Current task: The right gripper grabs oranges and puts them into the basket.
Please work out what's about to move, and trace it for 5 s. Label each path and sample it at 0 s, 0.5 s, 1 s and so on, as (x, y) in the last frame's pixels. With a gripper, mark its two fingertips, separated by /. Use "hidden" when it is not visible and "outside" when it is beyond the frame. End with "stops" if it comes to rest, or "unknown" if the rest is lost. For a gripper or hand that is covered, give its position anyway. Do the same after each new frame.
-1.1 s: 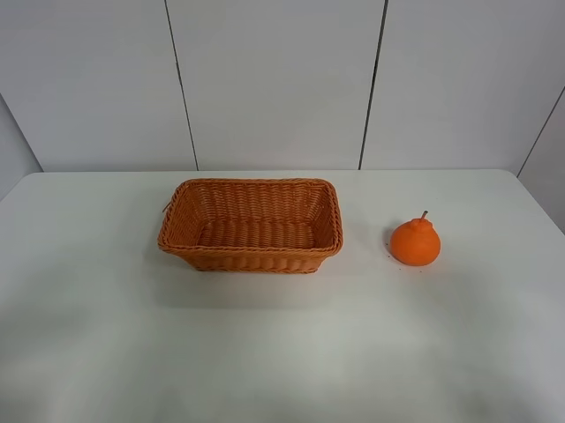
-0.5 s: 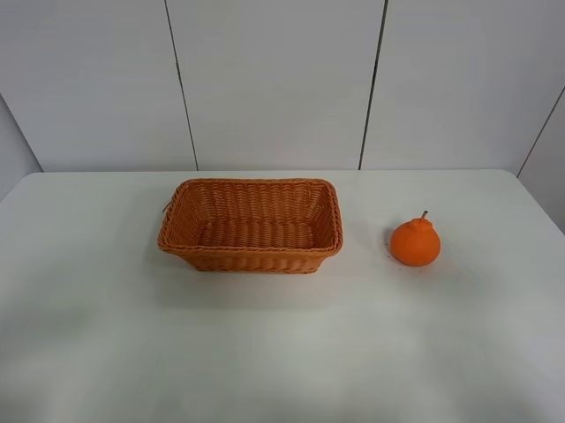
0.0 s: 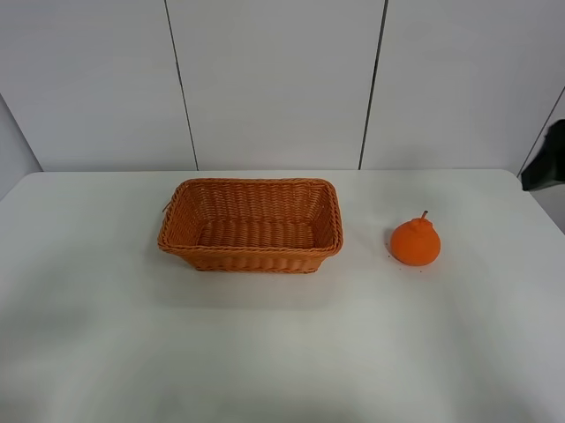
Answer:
orange with stem: (415, 241) (415, 241) (415, 241) (415, 241) (415, 241) (416, 241) (416, 241) (422, 209) (435, 134) (347, 147) (274, 178)
black robot gripper: (525, 189)/(563, 191) (443, 187)/(511, 187) (406, 203)/(464, 199) (410, 215)/(467, 211) (403, 225)/(457, 221) (406, 232)/(447, 224) (410, 240)/(437, 227) (418, 212)/(438, 198) (431, 139)/(453, 126) (343, 151)/(363, 136) (271, 182)/(288, 168)

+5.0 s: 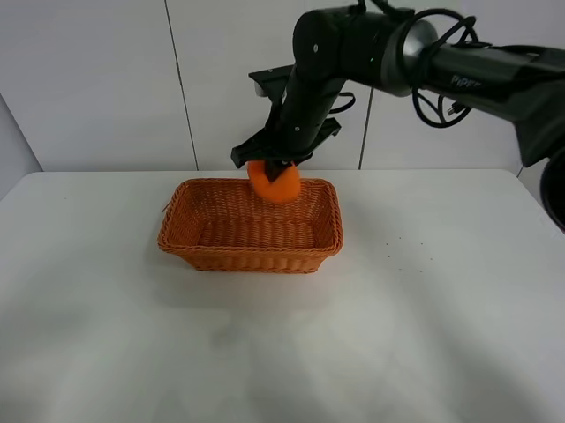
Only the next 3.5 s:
orange with stem: (274, 178) (264, 223) stops
black robot gripper: (271, 182)/(288, 168) (260, 221)/(287, 204) (253, 216)/(302, 194) (317, 193)/(370, 179) (381, 171)/(438, 164) (447, 178)/(507, 178) (508, 285)/(563, 287) outside

